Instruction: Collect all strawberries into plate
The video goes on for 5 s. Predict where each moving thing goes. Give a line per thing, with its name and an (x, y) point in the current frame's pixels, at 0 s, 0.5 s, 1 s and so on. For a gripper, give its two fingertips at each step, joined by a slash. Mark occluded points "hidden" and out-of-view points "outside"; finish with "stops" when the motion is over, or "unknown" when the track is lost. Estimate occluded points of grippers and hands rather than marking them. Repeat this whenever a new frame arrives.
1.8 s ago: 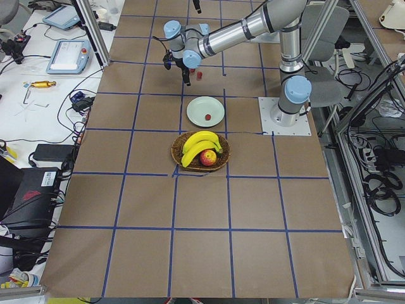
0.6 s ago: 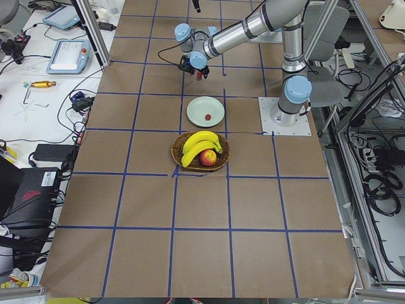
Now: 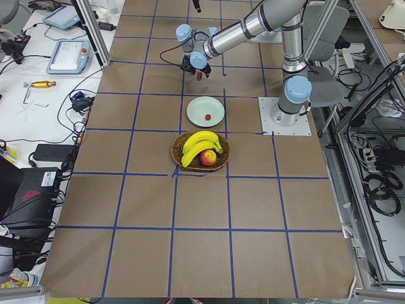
red strawberry: (199, 75) (200, 76) (200, 77) (197, 75) (197, 78) (200, 90) (203, 101) (204, 108) (200, 104) stops
robot's left gripper: (208, 77)/(195, 74) (208, 78)/(196, 75) (206, 78)/(198, 76) (202, 77)/(198, 75) (197, 83)/(194, 81) (195, 98)/(193, 96) (200, 110)/(199, 107) (200, 111)/(200, 102) (191, 94)/(192, 83) (192, 80)/(187, 70) (192, 72)/(184, 63)

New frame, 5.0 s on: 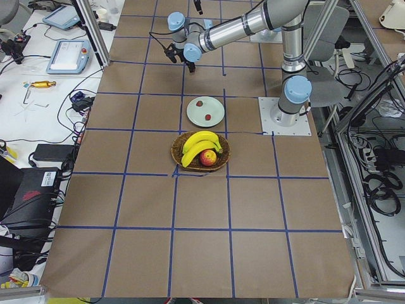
red strawberry: (192, 70) (192, 70) (192, 70) (192, 70) (192, 73) (190, 77) (190, 84) (197, 101) (212, 109) (218, 111) (217, 110)
robot's left gripper: (192, 72)/(184, 63) (193, 70)/(184, 61) (196, 72)/(187, 64) (196, 73)/(189, 66) (193, 70)/(190, 67) (189, 72)/(187, 69) (191, 88)/(191, 84) (198, 106)/(199, 101) (201, 111)/(204, 103) (198, 109)/(202, 98) (183, 94)/(188, 82)
robot's right gripper: (201, 15)/(199, 5) (201, 15)/(199, 5) (202, 16)/(200, 6) (202, 16)/(200, 6) (202, 16)/(200, 6) (202, 16)/(199, 6) (201, 16)/(199, 6) (201, 16)/(199, 7) (200, 14)/(198, 5) (199, 12)/(197, 2) (196, 4)/outside

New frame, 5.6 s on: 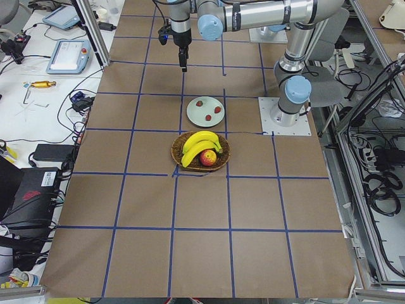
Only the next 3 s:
robot's left gripper: (185, 72)/(187, 60) (189, 65)/(190, 54) (191, 62)/(192, 51) (191, 59)/(191, 46) (191, 57)/(191, 44) (189, 53)/(190, 40) (192, 55)/(193, 42)

